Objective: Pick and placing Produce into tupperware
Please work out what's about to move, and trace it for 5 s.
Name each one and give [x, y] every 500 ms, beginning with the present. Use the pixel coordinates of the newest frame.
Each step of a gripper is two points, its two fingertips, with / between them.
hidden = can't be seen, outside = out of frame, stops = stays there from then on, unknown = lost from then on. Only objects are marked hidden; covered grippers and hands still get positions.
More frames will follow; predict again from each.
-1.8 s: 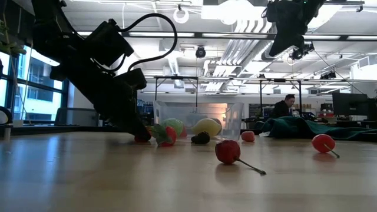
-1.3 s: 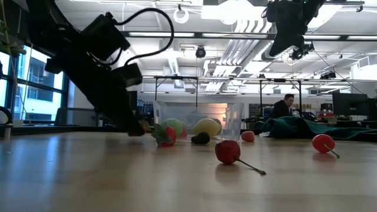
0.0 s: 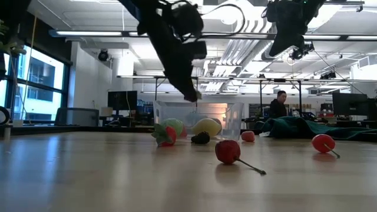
small red strawberry: [192, 95] [193, 108] [193, 120] hidden hidden hidden hidden hidden hidden hidden hidden
robot's left gripper: [194, 102]/[195, 101] [196, 120]/[196, 120] [195, 122]/[195, 122] [197, 114]/[198, 113] [192, 73]/[192, 70] [191, 101]/[190, 100] [193, 113]/[192, 112] [198, 124]/[198, 124] [198, 123]/[199, 124] [187, 125]/[185, 124] [174, 130]/[169, 129]

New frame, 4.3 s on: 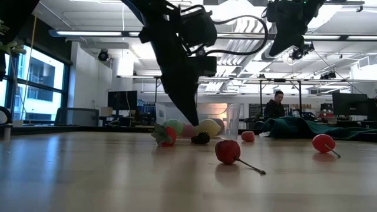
robot's left gripper: [195, 125]/[196, 125] [179, 126]/[174, 126] [172, 130]/[166, 129] [174, 126]/[166, 126] [172, 125]/[164, 127] [174, 124]/[166, 127] [170, 133]/[162, 137] stops

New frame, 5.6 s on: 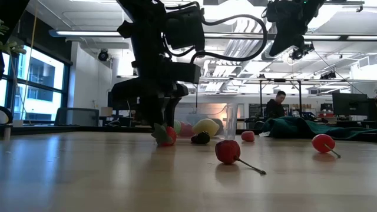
round red fruit: hidden hidden [167, 94] [178, 104] [189, 114] [188, 120] [188, 122] [184, 132] stops
robot's left gripper: [169, 136]/[165, 138] [167, 136]/[163, 138] [172, 94]/[170, 95] [191, 71]/[191, 71] [194, 113]/[193, 114] [193, 120]/[192, 120] [193, 119]/[192, 120] [194, 114]/[192, 116] [186, 75]/[185, 74] [170, 83]/[169, 81] [162, 97]/[172, 92]

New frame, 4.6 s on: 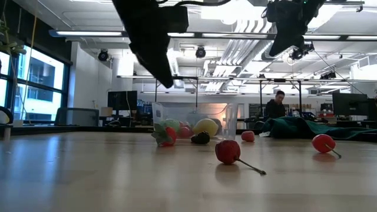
robot's left gripper: [170, 87]/[171, 85] [160, 101]/[171, 96] [167, 122]/[181, 118] [163, 125]/[175, 122] [173, 122]/[175, 121] [161, 128]/[159, 130] [168, 129]/[166, 130] [168, 135]/[166, 136] [171, 145]/[169, 148] [168, 145]/[166, 149] [167, 146]/[166, 148]

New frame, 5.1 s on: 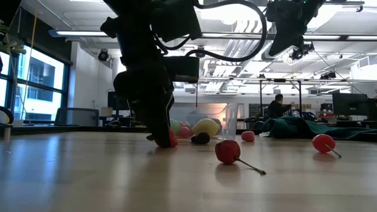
strawberry with green leaves: [164, 137] [161, 132] [183, 74] [192, 85] [189, 115] [188, 121] [188, 125] [187, 129] stops
robot's left gripper: [167, 146]/[166, 148] [166, 139]/[165, 141] [193, 63]/[195, 61] [193, 97]/[195, 97] [192, 120]/[194, 121] [191, 121]/[193, 121] [192, 121]/[194, 121] [190, 121]/[193, 122] [203, 89]/[205, 88] [196, 70]/[195, 67] [194, 95]/[196, 93]

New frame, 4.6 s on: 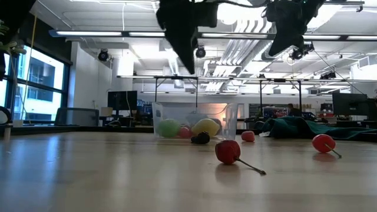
blackberry: [201, 138] [201, 138] [201, 138] [201, 138] [201, 138] [201, 138] [201, 138] [201, 138] [202, 138] [203, 131] [205, 113]
robot's left gripper: [192, 73]/[191, 71] [200, 96]/[202, 95] [199, 109]/[202, 108] [208, 125]/[212, 126] [205, 129]/[208, 131] [204, 128]/[208, 131] [203, 138]/[206, 142] [204, 138]/[206, 142] [204, 140]/[205, 143] [203, 141]/[205, 143] [207, 117]/[208, 118]

